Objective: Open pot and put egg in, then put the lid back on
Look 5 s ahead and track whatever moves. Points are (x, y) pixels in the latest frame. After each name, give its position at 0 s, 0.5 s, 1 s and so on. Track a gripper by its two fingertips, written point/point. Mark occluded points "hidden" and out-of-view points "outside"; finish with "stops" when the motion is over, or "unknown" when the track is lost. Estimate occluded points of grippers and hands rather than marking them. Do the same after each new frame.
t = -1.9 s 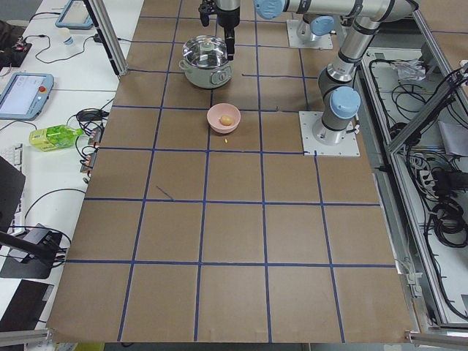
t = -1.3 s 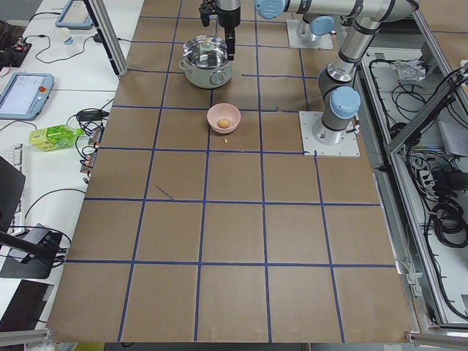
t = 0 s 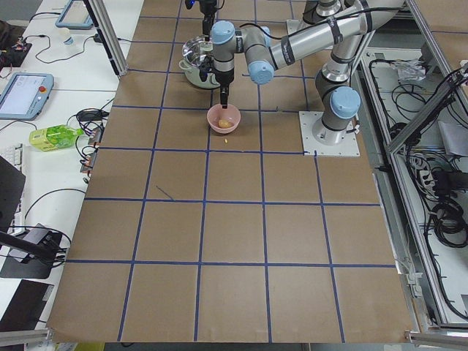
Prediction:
glass pot lid: (205, 51) (205, 51) (206, 51) (206, 51) (206, 51) (207, 42) (209, 27) (216, 8) (220, 2) stops
robot's left gripper: (225, 108)/(226, 93) (223, 114)/(225, 100) (222, 120)/(225, 106) (223, 123)/(226, 109) (223, 124)/(226, 110) (222, 125)/(225, 110) (223, 127)/(227, 112) (224, 128)/(228, 114) stops
robot's right gripper: (208, 42)/(212, 31) (205, 48)/(207, 38) (205, 50)/(207, 40) (205, 50)/(207, 41) (206, 49)/(207, 43) (207, 43)/(208, 38) (207, 26)/(208, 20) (215, 4)/outside outside stops

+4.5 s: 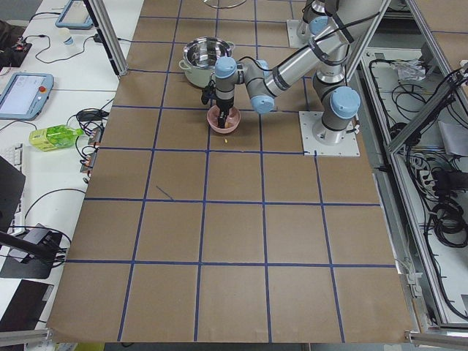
brown egg: (224, 121) (225, 121) (226, 122) (226, 122) (223, 118) (219, 111) (214, 91) (209, 69) (207, 59) (206, 64) (206, 64)
robot's left gripper: (223, 128)/(226, 115) (222, 129)/(226, 116) (223, 129)/(226, 118) (223, 127)/(225, 120) (221, 126)/(223, 119) (218, 118)/(219, 110) (208, 91)/(210, 84) (204, 67)/(206, 61) (203, 60)/(206, 54) (203, 68)/(205, 62) (204, 67)/(206, 62)

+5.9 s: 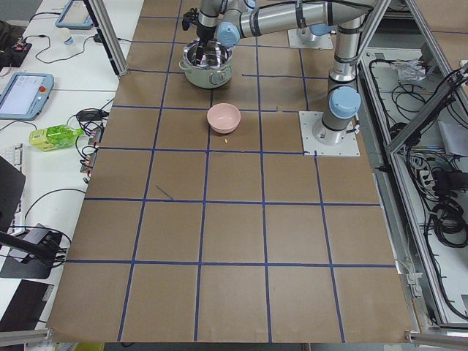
glass pot lid: hidden hidden (211, 18) (209, 30) (206, 42) (205, 47) stops
robot's left gripper: (198, 64)/(203, 52) (213, 63)/(215, 49) (224, 57)/(223, 43) stops
robot's right gripper: outside outside (210, 12)/(210, 6) (205, 31)/(206, 25) (204, 42)/(205, 36) (205, 44)/(206, 38) (205, 46)/(206, 40) stops

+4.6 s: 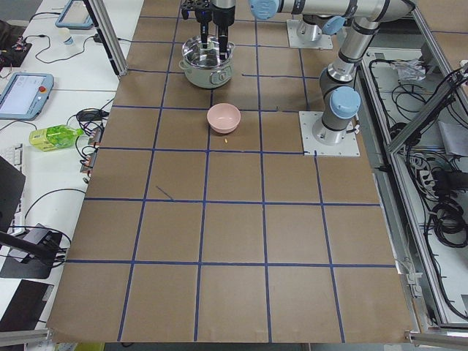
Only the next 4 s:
robot's right gripper: (205, 49)/(206, 43) (206, 49)/(206, 43) (206, 49)/(207, 43) (206, 50)/(207, 44) (206, 48)/(207, 38) (210, 24)/(212, 13) outside outside outside

